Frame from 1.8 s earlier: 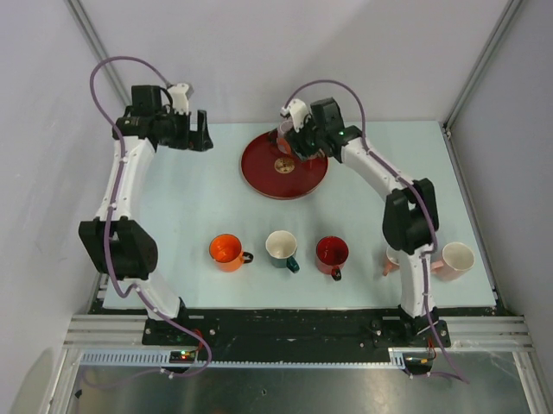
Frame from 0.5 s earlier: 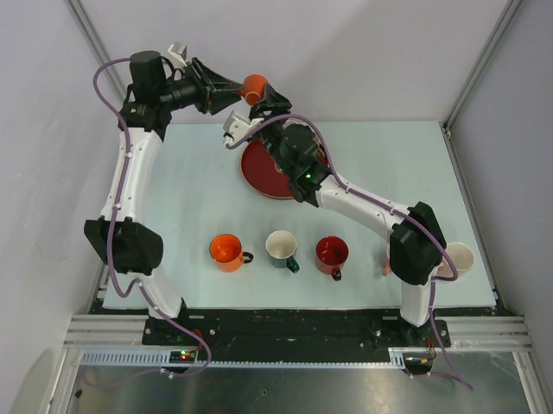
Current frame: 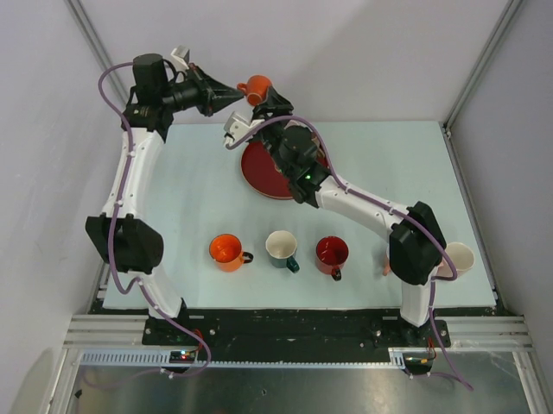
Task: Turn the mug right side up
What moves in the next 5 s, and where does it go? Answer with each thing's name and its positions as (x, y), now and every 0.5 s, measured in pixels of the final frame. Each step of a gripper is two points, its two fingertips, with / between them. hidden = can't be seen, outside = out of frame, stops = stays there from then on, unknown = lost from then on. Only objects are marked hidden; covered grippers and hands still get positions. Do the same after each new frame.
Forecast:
small orange mug: (257, 89) (257, 134) (248, 126) (243, 120) hidden (244, 118) (245, 118) (251, 122) (253, 128) stops
robot's left gripper: (244, 94)/(244, 94) (243, 106)/(243, 106) (238, 140)/(241, 138) (218, 139)/(231, 135) (218, 103)/(229, 120) (237, 111)/(234, 127) (242, 121)/(238, 132) (242, 121)/(242, 121) (242, 123)/(242, 123) (232, 106)/(233, 122) (226, 78)/(244, 91)
robot's right gripper: (257, 103)/(267, 88) (250, 138)/(262, 111) (266, 145)/(280, 119) (274, 135)/(296, 113) (285, 148)/(308, 128) (301, 158)/(324, 138) (309, 157)/(332, 137) (309, 156)/(331, 136) (308, 159)/(330, 138) stops

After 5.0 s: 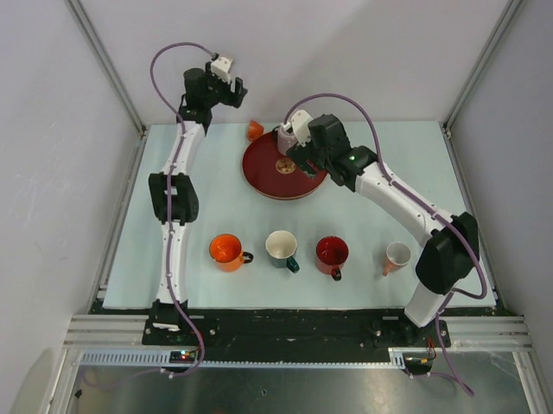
small orange mug: (254, 130) (254, 130) (254, 130) (253, 133) (223, 130) (194, 184) (179, 240) (181, 244) stops
robot's left gripper: (227, 81)/(245, 91) (233, 112)/(243, 105) (249, 125)/(255, 116) (254, 125)/(254, 125) (239, 121)/(239, 121) (195, 173)/(195, 173) (190, 235)/(190, 235) (187, 240)/(198, 243) (174, 212)/(197, 218) (170, 202)/(195, 207) (168, 198)/(193, 204)
robot's right gripper: (308, 162)/(329, 141) (306, 166)/(326, 144) (307, 167)/(327, 145) (307, 166)/(327, 144) (304, 168)/(323, 145) (300, 178)/(321, 155) (294, 189)/(315, 167) (302, 182)/(326, 163) (315, 160)/(334, 148) (323, 158)/(331, 150) (317, 160)/(319, 157)

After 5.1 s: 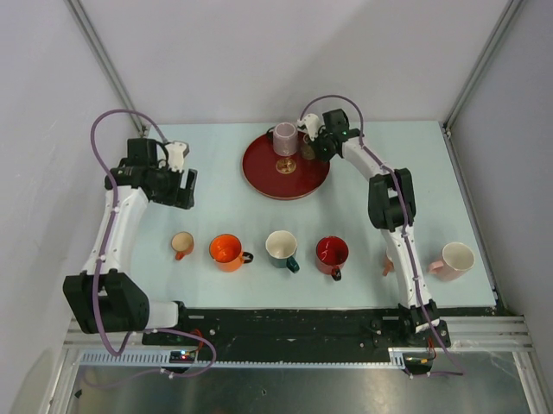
brown patterned mug: (308, 147) (312, 129) (276, 96) (258, 102) (224, 119) (179, 146) (142, 228) (142, 244) (138, 248) stops
robot's left gripper: (167, 198)/(192, 203) (167, 167)/(195, 174) (213, 105)/(233, 123) (239, 107)/(249, 120) (248, 111)/(248, 111) (186, 131)/(187, 131) (151, 239)/(152, 239) (145, 253)/(149, 253) (128, 240)/(154, 242) (128, 231)/(156, 232) (128, 223)/(156, 224)
robot's right gripper: (318, 157)/(319, 157) (321, 141)/(322, 140) (268, 112)/(269, 111) (243, 130)/(244, 129) (233, 120)/(233, 118) (240, 149)/(252, 138) (253, 163)/(271, 154) (265, 153)/(287, 146) (282, 132)/(306, 126) (294, 117)/(307, 126) (285, 132)/(292, 137)

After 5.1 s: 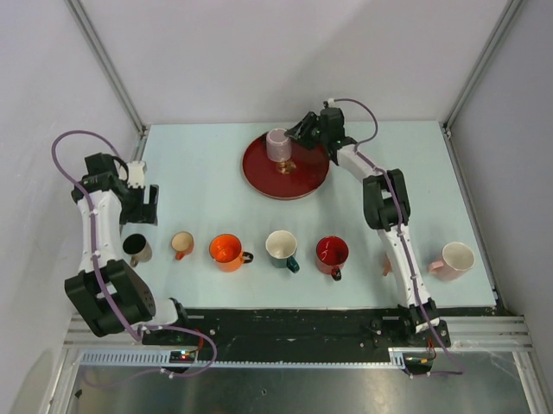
lilac mug with black handle: (278, 145) (280, 156) (283, 166) (286, 172) (298, 175) (304, 175) (306, 176) (309, 177) (304, 177) (290, 176) (283, 174)
robot's left gripper: (128, 222)/(156, 223) (146, 206)/(174, 211) (154, 204)/(181, 211) (157, 208)/(184, 214) (158, 211)/(185, 217) (159, 211)/(185, 217) (161, 211)/(187, 218) (162, 211)/(188, 218) (162, 210)/(188, 216) (198, 186)/(219, 190) (253, 178)/(267, 171)
robot's right gripper: (286, 135)/(292, 140) (292, 158)/(298, 161) (287, 130)/(310, 131) (268, 156)/(287, 152) (301, 155)/(319, 151) (306, 142)/(329, 144) (299, 158)/(310, 158) (305, 160)/(306, 160) (294, 158)/(296, 158) (280, 157)/(281, 157) (275, 153)/(275, 153)

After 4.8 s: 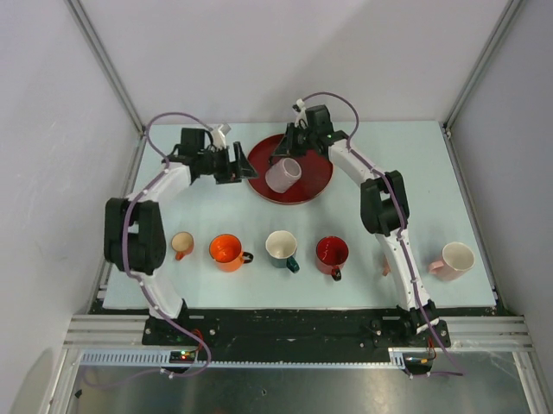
lilac mug with black handle: (283, 175) (283, 173) (286, 171) (291, 165) (293, 166) (305, 166) (308, 168) (306, 166) (297, 163) stops
robot's left gripper: (242, 179)/(258, 175) (263, 174)/(274, 165) (271, 173)/(280, 163) (275, 173)/(283, 163) (278, 167)/(285, 158) (271, 171)/(279, 161) (267, 173)/(276, 164) (266, 174)/(276, 165) (264, 172)/(276, 165) (262, 174)/(275, 167) (261, 169)/(274, 163)
robot's right gripper: (275, 154)/(276, 154) (274, 152)/(275, 152) (276, 149)/(277, 149) (278, 146)/(279, 147) (281, 149)/(281, 149) (288, 155)/(289, 155) (289, 159)/(292, 158) (279, 159)/(295, 156) (305, 134)/(320, 137) (284, 148)/(293, 152) (291, 161)/(291, 161)

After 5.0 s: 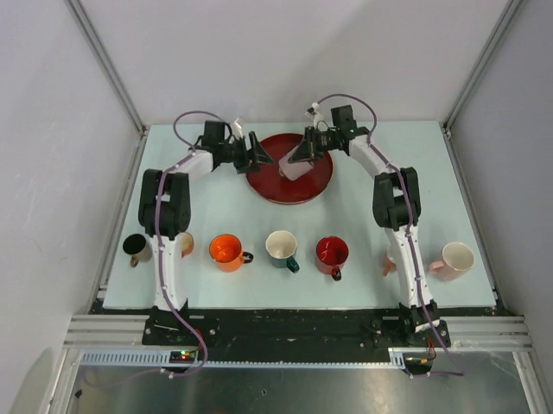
lilac mug with black handle: (296, 164) (272, 162) (264, 178) (260, 185) (255, 181) (243, 173) (191, 175) (146, 205) (147, 204) (145, 204) hidden
robot's left gripper: (260, 169)/(273, 162) (222, 138)/(241, 133) (226, 134)/(247, 149) (249, 168)/(258, 187) (255, 174)/(257, 178) (236, 170)/(236, 170) (177, 174)/(177, 174) (134, 209)/(134, 209) (126, 208)/(143, 205) (138, 168)/(167, 170) (142, 196)/(178, 202)
robot's right gripper: (290, 161)/(291, 161) (280, 167)/(280, 166) (274, 192)/(273, 191) (267, 199)/(266, 198) (268, 198)/(267, 197) (263, 194)/(256, 176) (258, 190)/(253, 170) (258, 190)/(257, 168) (264, 183)/(268, 161) (343, 141)/(368, 134) (402, 171)/(430, 178)

